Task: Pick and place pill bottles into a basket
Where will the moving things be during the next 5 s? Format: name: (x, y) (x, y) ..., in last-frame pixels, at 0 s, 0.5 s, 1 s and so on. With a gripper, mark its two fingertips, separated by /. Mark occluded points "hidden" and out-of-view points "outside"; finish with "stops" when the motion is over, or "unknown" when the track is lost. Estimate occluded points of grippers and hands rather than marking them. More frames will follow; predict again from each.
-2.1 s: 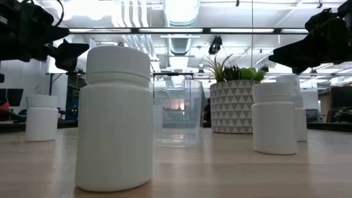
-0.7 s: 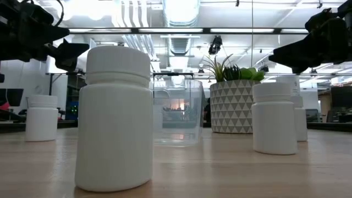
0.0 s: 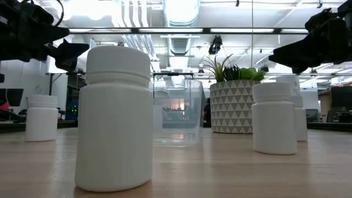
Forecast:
robot's right gripper: (272, 54)/(268, 59) (272, 53)/(268, 59) (272, 54)/(268, 59) (272, 53)/(268, 59) (272, 52)/(268, 58) outside/(281, 6) outside outside outside outside outside/(274, 14)

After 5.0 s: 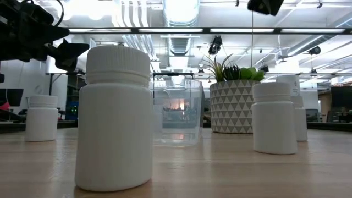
white pill bottle: (293, 118) (293, 118) (293, 118) (293, 118) (293, 118) (293, 118) (293, 118) (293, 118) (293, 118) (287, 111) (272, 94)
robot's right gripper: outside/(274, 14) (292, 23)/(272, 38) (287, 43)/(267, 55) (286, 42)/(265, 55) (299, 50)/(264, 69) (309, 71)/(268, 87) (302, 79)/(261, 93) (305, 98)/(264, 109) (306, 101)/(268, 112) (300, 103)/(283, 109) (292, 95)/(276, 100)

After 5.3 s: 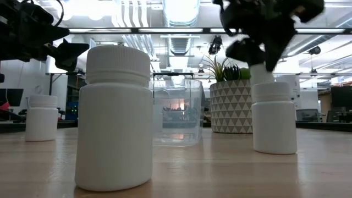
white pill bottle: (263, 84) (222, 68) (194, 72) (187, 90) (187, 105) (185, 111) (185, 119) stops
robot's right gripper: (268, 72)/(257, 78) (217, 49)/(212, 56) (189, 58)/(188, 63) (185, 82)/(184, 85) (187, 97)/(185, 99) (186, 98)/(185, 100) (188, 97)/(186, 100) (193, 95)/(190, 98) (189, 53)/(187, 65) (206, 25)/(200, 50) outside/(218, 34)

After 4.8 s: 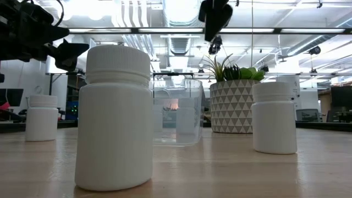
white pill bottle: (274, 118) (274, 118) (274, 118) (274, 118) (274, 118) (272, 118) (270, 118) (248, 100) (220, 78) (193, 56) (179, 79)
robot's right gripper: (219, 10)/(209, 40) outside/(239, 36) (276, 35)/(247, 66) (284, 68)/(253, 89) (290, 85)/(258, 101) (287, 87)/(257, 103) (273, 93)/(261, 99) (258, 70)/(250, 79) (225, 29)/(223, 40) (190, 40)/(192, 48) (181, 68)/(181, 73)

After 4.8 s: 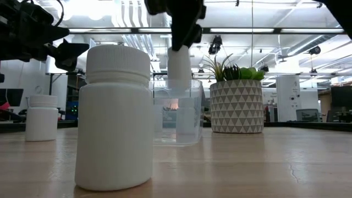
white pill bottle: (179, 69) (179, 95) (179, 108) (180, 101) (182, 94) (184, 96) (193, 109) (188, 106) (188, 106) (188, 109) (189, 115)
clear plastic basket: (166, 113) (166, 113) (166, 113) (166, 113) (166, 113) (166, 113) (173, 112) stops
robot's right gripper: (178, 52)/(179, 59) (177, 79)/(178, 83) (177, 91)/(177, 94) (173, 81)/(174, 85) (178, 71)/(178, 77) (185, 79)/(184, 83) (193, 91)/(192, 94) (188, 88)/(187, 93) stops

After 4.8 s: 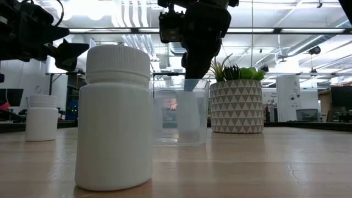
robot's right gripper: (189, 87)/(187, 94) (189, 85)/(186, 94) (164, 40)/(166, 59) outside/(152, 5) outside outside outside outside outside/(88, 9) (121, 4)/(95, 45) (131, 35)/(101, 65)

